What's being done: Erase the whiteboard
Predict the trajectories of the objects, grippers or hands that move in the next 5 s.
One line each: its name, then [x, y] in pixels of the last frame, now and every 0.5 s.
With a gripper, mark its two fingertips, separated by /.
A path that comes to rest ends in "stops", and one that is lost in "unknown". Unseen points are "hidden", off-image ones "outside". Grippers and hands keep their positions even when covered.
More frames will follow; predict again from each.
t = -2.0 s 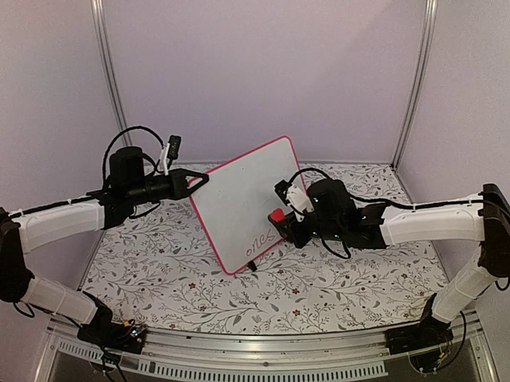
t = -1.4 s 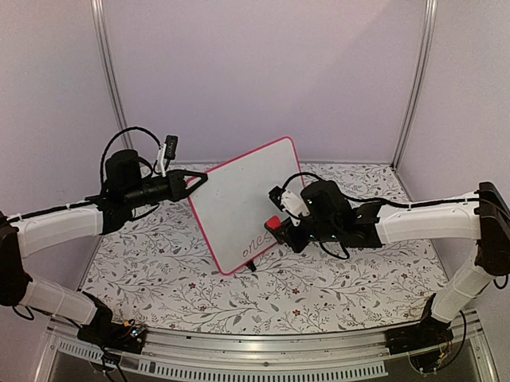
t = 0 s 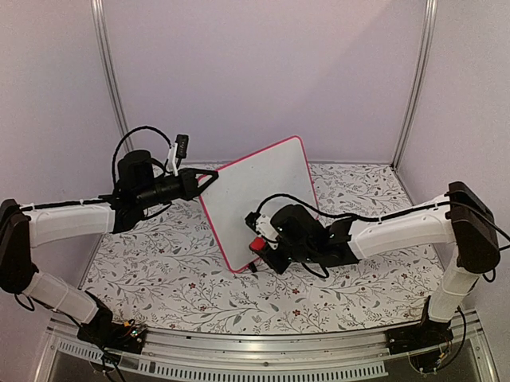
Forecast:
red and black eraser: [260, 250] [259, 253] [259, 256] [261, 259] [262, 249] [264, 201] [273, 160] [279, 141] [286, 101] [278, 93] [284, 95]
robot's right gripper: [260, 252]/[265, 247] [260, 256]/[265, 251] [259, 256]/[264, 251] [261, 261]/[266, 256] [263, 254]/[268, 249] [262, 203]/[268, 198] [272, 161]/[277, 157] [276, 142]/[281, 141] [283, 101]/[288, 103] [275, 90]/[279, 93] [282, 93]/[285, 97]

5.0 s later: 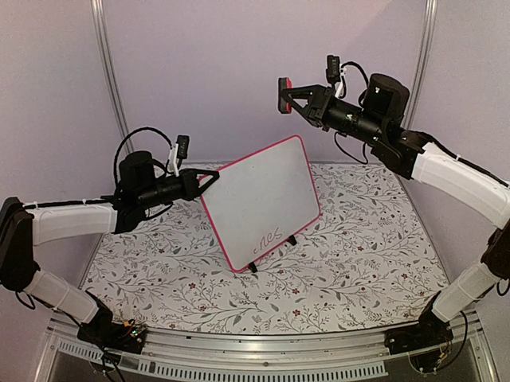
red and black eraser: [284, 95] [292, 95] [292, 104] [294, 113] [299, 120] [293, 144] [284, 174] [275, 204] [267, 232] [261, 254] [258, 248]
robot's right gripper: [283, 94]/[286, 97] [291, 92]/[293, 96] [290, 108]/[292, 112] [292, 113]/[294, 117] [297, 118]/[300, 122] [281, 164]/[287, 164] [277, 187]/[285, 184] [272, 192]/[280, 188] [261, 238]/[268, 233] [261, 258]/[267, 252] [256, 252]/[263, 246]

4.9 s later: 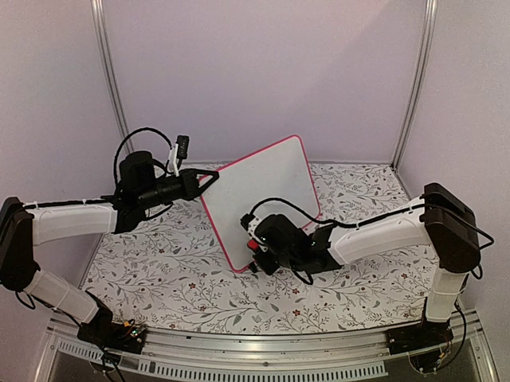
red and black eraser: [257, 251] [265, 224] [273, 196] [276, 192] [276, 205] [275, 218] [271, 229] [268, 239] [266, 248] [267, 253] [268, 258]
robot's right gripper: [256, 252]/[263, 246] [263, 266]/[269, 260] [267, 233]/[274, 228] [273, 173]/[280, 172] [291, 165]/[297, 165] [273, 219]/[279, 216] [265, 244]/[272, 240] [263, 247]/[270, 243] [263, 252]/[269, 248] [265, 259]/[271, 255] [267, 261]/[273, 258]

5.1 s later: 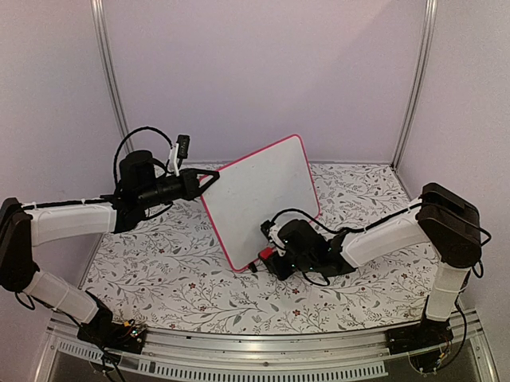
red and black eraser: [269, 259] [274, 251] [273, 235] [274, 247] [279, 256] [274, 246] [274, 243] [276, 249] [278, 249] [280, 243] [282, 237]
robot's right gripper: [268, 261]/[273, 258] [274, 247]/[280, 243] [273, 235]/[279, 231] [274, 248]/[279, 244] [279, 259]/[284, 255] [273, 243]/[279, 240] [272, 242]/[278, 238] [276, 256]/[281, 252] [278, 246]/[284, 242] [281, 226]/[287, 223] [281, 238]/[286, 235]

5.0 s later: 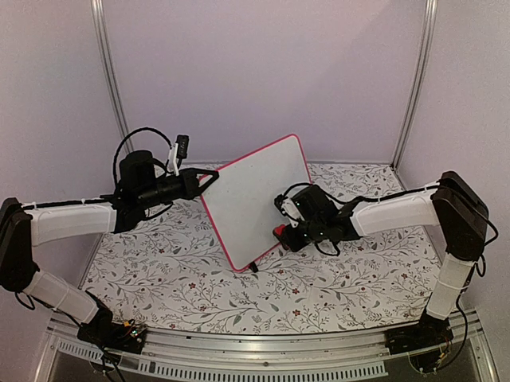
red and black eraser: [282, 236] [282, 243] [282, 250] [286, 230] [286, 240] [286, 243] [289, 227] [289, 223] [284, 233] [276, 240] [266, 247]
robot's right gripper: [281, 239]/[286, 236] [279, 246]/[284, 243] [280, 252]/[285, 249] [285, 220]/[291, 218] [286, 241]/[291, 239] [279, 254]/[284, 251] [281, 237]/[287, 235] [289, 221]/[294, 223] [282, 233]/[287, 236] [274, 238]/[278, 241] [259, 250]/[263, 253]

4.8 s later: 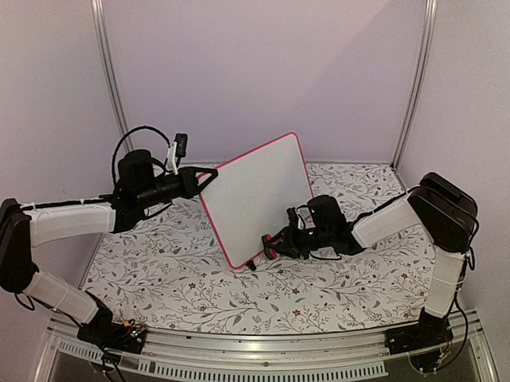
red and black eraser: [269, 247] [261, 247] [280, 210] [282, 205] [263, 228] [261, 253] [286, 234] [323, 224] [342, 227] [333, 224] [328, 220]
robot's right gripper: [266, 246]/[270, 250] [255, 248]/[258, 251] [271, 203]/[275, 205] [282, 211]/[287, 212] [259, 223]/[264, 222] [255, 261]/[259, 259] [278, 247]/[284, 245] [336, 217]/[344, 217] [339, 227]/[352, 230] [330, 221]/[351, 226] [321, 217]/[347, 220]

